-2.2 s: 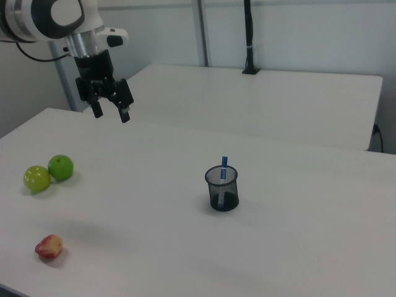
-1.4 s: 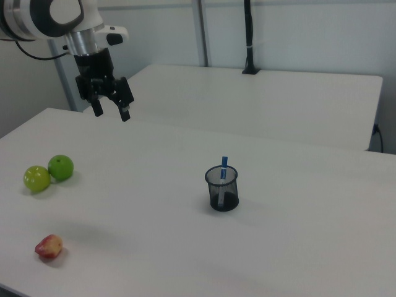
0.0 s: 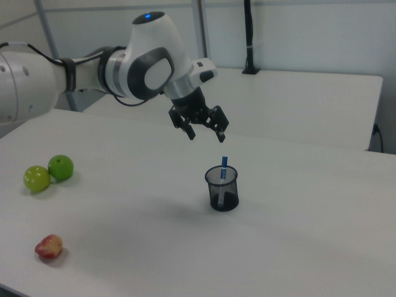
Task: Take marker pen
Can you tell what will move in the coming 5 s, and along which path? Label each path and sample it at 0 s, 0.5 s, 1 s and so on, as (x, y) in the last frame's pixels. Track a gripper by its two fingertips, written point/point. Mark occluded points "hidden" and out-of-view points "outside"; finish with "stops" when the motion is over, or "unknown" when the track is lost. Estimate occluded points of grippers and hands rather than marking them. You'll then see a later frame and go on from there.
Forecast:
blue and white marker pen: (223, 182) (223, 182) (223, 182) (223, 182) (224, 180) (225, 178) (225, 166) (224, 141) (212, 136) (176, 146) (137, 158)
gripper: (222, 139)/(194, 138) (237, 155)/(211, 154) (240, 161)/(219, 160) (235, 163)/(225, 162) (233, 163)/(228, 163) (233, 162)/(228, 162) (232, 147)/(227, 147) (230, 114)/(225, 114) (226, 111)/(220, 111) (183, 125)/(178, 124) (146, 140)/(142, 139)

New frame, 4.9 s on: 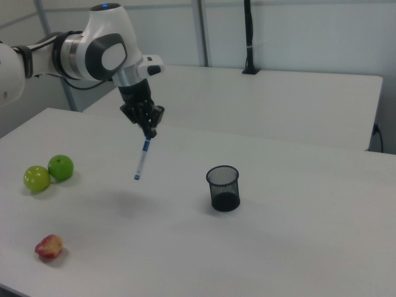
blue and white marker pen: (144, 155) (120, 164) (116, 175) (118, 183) (120, 190) (121, 196) (121, 197) (120, 200) stops
gripper: (156, 136)/(151, 135) (132, 146)/(127, 146) (127, 157)/(123, 157) (131, 167)/(127, 166) (135, 177)/(130, 176) (133, 179)/(128, 178) (134, 179)/(127, 178) (142, 177)/(119, 173) (143, 176)/(119, 172) (138, 151)/(113, 147) (129, 124)/(102, 121)

